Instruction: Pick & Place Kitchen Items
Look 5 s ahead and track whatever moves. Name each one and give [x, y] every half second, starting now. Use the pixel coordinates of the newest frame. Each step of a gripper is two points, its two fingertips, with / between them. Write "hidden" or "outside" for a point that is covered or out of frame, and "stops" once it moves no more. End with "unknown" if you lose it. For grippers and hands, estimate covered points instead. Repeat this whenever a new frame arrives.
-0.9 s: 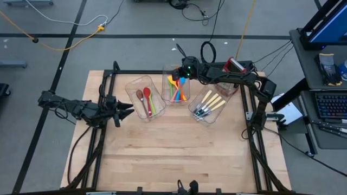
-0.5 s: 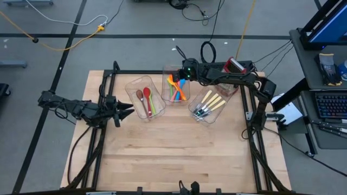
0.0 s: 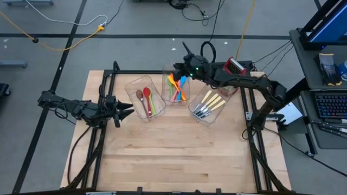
robot's left gripper: [134, 106]/[135, 110] [134, 105]/[135, 109] [134, 108]/[135, 114] [135, 110]/[135, 116] [132, 107]/[132, 114] [133, 108]/[133, 115] [135, 110]/[135, 117] stops
robot's right gripper: [174, 65]/[175, 64] [175, 73]/[175, 73] [181, 87]/[181, 87] [190, 94]/[190, 94] [215, 96]/[215, 95] [220, 100]/[220, 100] [221, 104]/[221, 104] [219, 107]/[219, 107] stops

